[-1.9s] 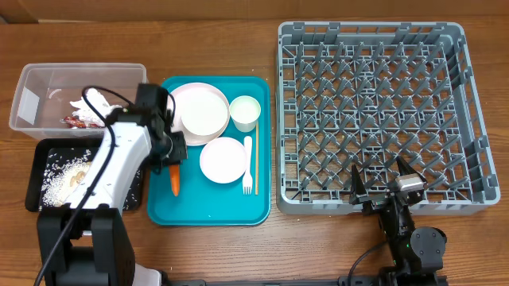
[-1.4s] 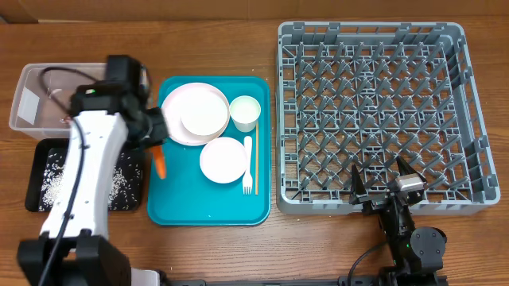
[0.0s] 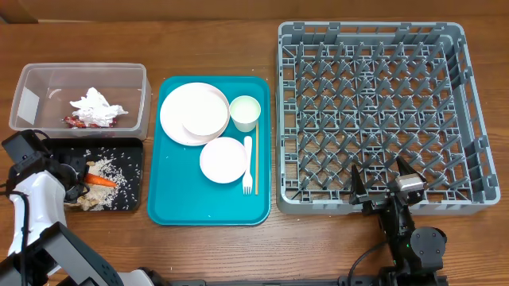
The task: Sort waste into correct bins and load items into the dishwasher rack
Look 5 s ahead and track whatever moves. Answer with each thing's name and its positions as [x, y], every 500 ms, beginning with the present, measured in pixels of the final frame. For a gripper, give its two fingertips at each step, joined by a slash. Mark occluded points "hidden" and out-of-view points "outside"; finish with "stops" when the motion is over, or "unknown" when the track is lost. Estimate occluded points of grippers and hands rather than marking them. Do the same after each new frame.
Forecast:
robot's left gripper: [79, 180]/[81, 172] [67, 179]/[68, 171] [74, 187]/[76, 176] [67, 186]/[80, 151] [101, 107]/[117, 87] [204, 138]/[226, 134] [223, 155]/[248, 150] [226, 109]/[250, 102] [219, 118]/[241, 111] [223, 119]/[237, 114] [227, 119]/[237, 115]

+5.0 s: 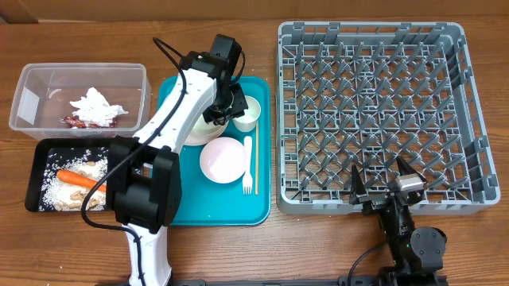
white cup: [245, 113] [245, 113] [246, 114] [216, 99] [227, 96] [255, 89] [254, 83] [253, 83] [263, 89] [266, 93] [273, 98]
robot's left gripper: [227, 119]/[237, 115] [229, 118]/[235, 115] [232, 116]/[233, 116] [199, 100]/[200, 100] [206, 98]/[207, 98] [241, 86]/[241, 86] [234, 80]/[234, 80] [233, 80]/[233, 80] [247, 86]/[247, 86] [249, 90]/[249, 90] [253, 93]/[253, 93]
robot's right gripper: [354, 166]/[397, 157] [354, 166]/[397, 157] [354, 166]/[397, 157] [354, 166]/[397, 157] [354, 166]/[397, 157] [354, 166]/[397, 157] [332, 180]/[365, 164] [320, 167]/[340, 139] [315, 173]/[307, 139] [308, 154]/[303, 122] [306, 123]/[309, 99]

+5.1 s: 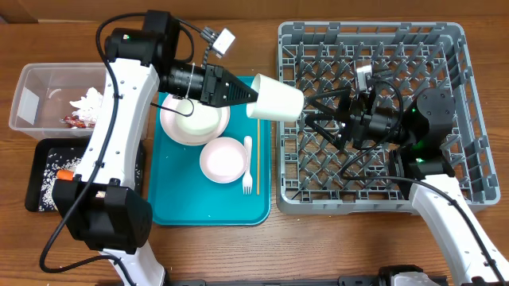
white cup: [274, 98] [278, 97] [284, 100] [289, 103] [294, 105] [297, 106] [299, 108] [300, 109] [301, 109] [317, 93] [384, 34]
robot's left gripper: [257, 95]/[257, 95] [261, 95]/[261, 95] [268, 98]/[268, 98] [273, 100]/[273, 100] [280, 104]/[280, 104] [283, 107]/[283, 107] [283, 107]/[283, 107] [287, 113]/[287, 113] [279, 109]/[283, 107] [253, 92]/[260, 88] [226, 87]/[253, 86]
robot's right gripper: [306, 119]/[309, 97] [306, 120]/[309, 94] [307, 126]/[307, 90] [308, 125]/[306, 91] [307, 123]/[306, 94] [307, 122]/[306, 97] [308, 121]/[307, 97] [309, 120]/[308, 98] [308, 119]/[307, 97] [324, 102]/[324, 83] [395, 40]/[397, 30]

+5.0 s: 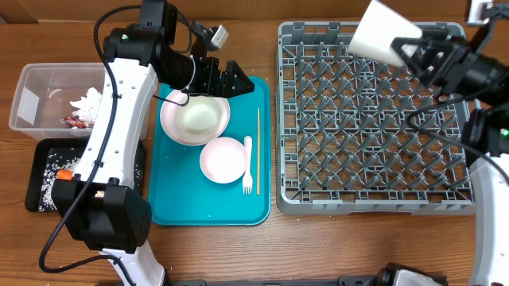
white cup: [384, 34] [395, 10] [414, 10] [395, 30] [384, 59] [378, 63] [370, 73] [369, 78] [368, 80] [366, 81] [364, 83]
robot's left gripper: [226, 87]/[253, 86] [216, 74]/[246, 78] stops
robot's right gripper: [395, 40]/[397, 30] [408, 3]/[410, 5] [415, 8]/[434, 17] [393, 33]/[418, 38] [380, 55]/[404, 60] [372, 58]/[397, 60] [363, 68]/[387, 70] [363, 74]/[387, 76] [361, 76]/[384, 78] [361, 74]/[384, 76] [354, 74]/[388, 76]

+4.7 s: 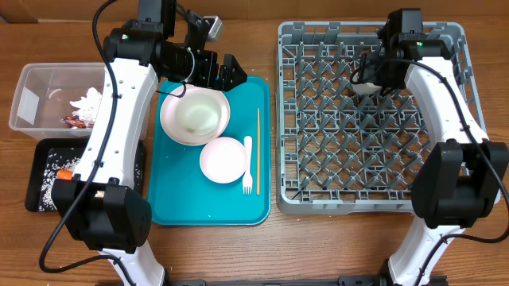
robot's left gripper: [215, 74]/[245, 77] [215, 74]/[245, 77] [215, 74]/[245, 77] [215, 74]/[245, 77] [213, 72]/[244, 76] [138, 72]/[173, 61] [53, 101]/[83, 76] [41, 111]/[70, 83] stops
robot's right gripper: [361, 74]/[384, 76] [353, 71]/[389, 74] [355, 60]/[389, 64] [324, 102]/[355, 105] [286, 126]/[316, 122] [238, 145]/[266, 133] [226, 165]/[252, 151] [223, 148]/[248, 134] [225, 154]/[245, 137] stops

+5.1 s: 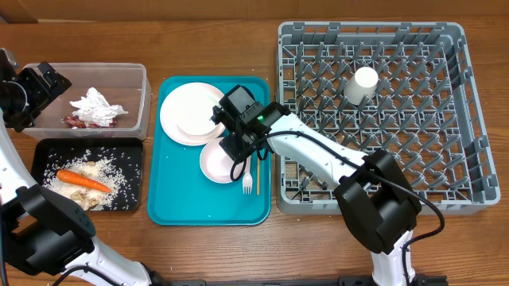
small pink bowl: [223, 160] [222, 161] [221, 162] [220, 164] [219, 159] [218, 155] [229, 107] [290, 44] [326, 14] [337, 29] [340, 41]
robot's right gripper: [229, 153]/[242, 140] [230, 154]/[242, 143] [235, 153]/[241, 146] [236, 151]/[237, 151] [237, 153]/[237, 153] [236, 147]/[236, 147] [253, 93]/[253, 93] [320, 21]/[320, 21] [338, 13]/[338, 13] [352, 20]/[352, 20] [352, 33]/[352, 33]

